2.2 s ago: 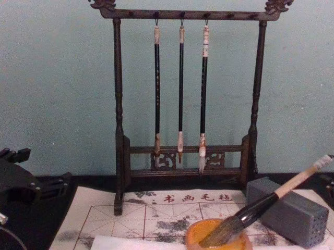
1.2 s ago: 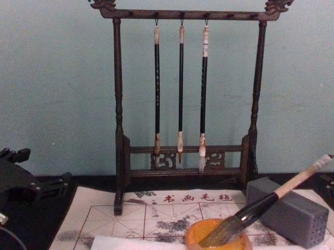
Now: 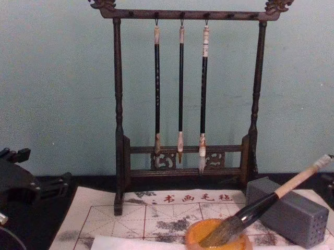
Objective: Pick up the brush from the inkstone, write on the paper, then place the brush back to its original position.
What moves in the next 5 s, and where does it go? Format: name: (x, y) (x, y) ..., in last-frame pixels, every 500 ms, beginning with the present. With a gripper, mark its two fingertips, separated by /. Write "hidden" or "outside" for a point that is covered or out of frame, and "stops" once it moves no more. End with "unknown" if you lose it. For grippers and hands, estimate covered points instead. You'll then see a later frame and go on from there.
large calligraphy brush: (263, 203) (263, 203) (263, 203) (263, 203) (263, 203) (263, 203) (263, 203) (263, 203) (262, 201) (262, 200) (263, 191)
robot's right gripper: (326, 178)/outside (323, 176)/outside (308, 162)/outside (300, 154)/(325, 184) (292, 150)/(315, 183) (292, 149)/(313, 182) (292, 148)/(313, 182) (294, 152)/(310, 179) (300, 160)/(306, 171) (302, 162)/(306, 169) (300, 152)/(304, 158)

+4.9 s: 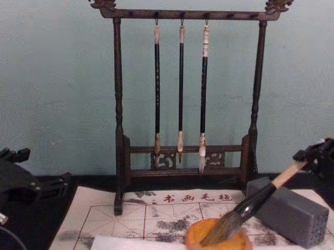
large calligraphy brush: (262, 195) (265, 175) (269, 155) (264, 147) (257, 145) (249, 149) (247, 151) (246, 151) (247, 150) (247, 152) (247, 158)
robot's right gripper: (301, 156)/(305, 163) (302, 130)/(306, 137) (299, 103)/(304, 107) (285, 93)/(291, 95) (275, 93)/(281, 94) (263, 97)/(270, 97) (257, 99)/(263, 99) (254, 100)/(261, 99) (257, 96)/(263, 94) (257, 96)/(263, 94) (256, 104)/(261, 102)

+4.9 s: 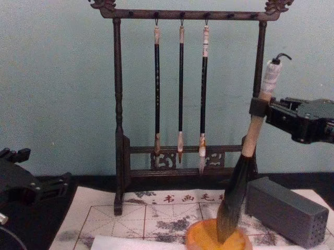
large calligraphy brush: (246, 155) (251, 168) (261, 171) (266, 159) (264, 153) (238, 171) (233, 200) (250, 204) (272, 201) (278, 180) (273, 147)
robot's right gripper: (255, 102)/(261, 100) (259, 114)/(265, 111) (270, 116)/(275, 113) (283, 110)/(288, 107) (275, 90)/(281, 87) (245, 104)/(251, 101) (238, 142)/(244, 138) (252, 148)/(257, 144) (277, 144)/(282, 140) (296, 127)/(301, 123) (293, 75)/(298, 74)

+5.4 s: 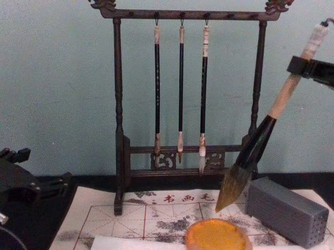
large calligraphy brush: (269, 121) (268, 149) (267, 172) (265, 182) (265, 186) (265, 190) (265, 192) (265, 194) (265, 198) (265, 201) (266, 202)
robot's right gripper: (295, 62)/(300, 64) (297, 96)/(301, 101) (300, 127)/(304, 133) (302, 140)/(306, 146) (304, 146)/(308, 152) (302, 150)/(306, 157) (301, 155)/(305, 162) (301, 156)/(305, 163) (297, 152)/(306, 166) (292, 144)/(311, 173) (292, 142)/(313, 176)

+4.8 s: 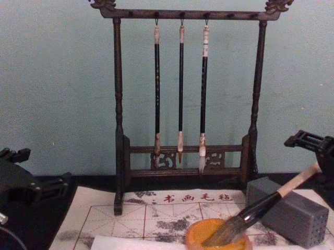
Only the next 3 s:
robot's right gripper: (291, 142)/(313, 176) (299, 147)/(321, 182) (328, 158)/outside (316, 174)/outside (314, 194)/outside stops

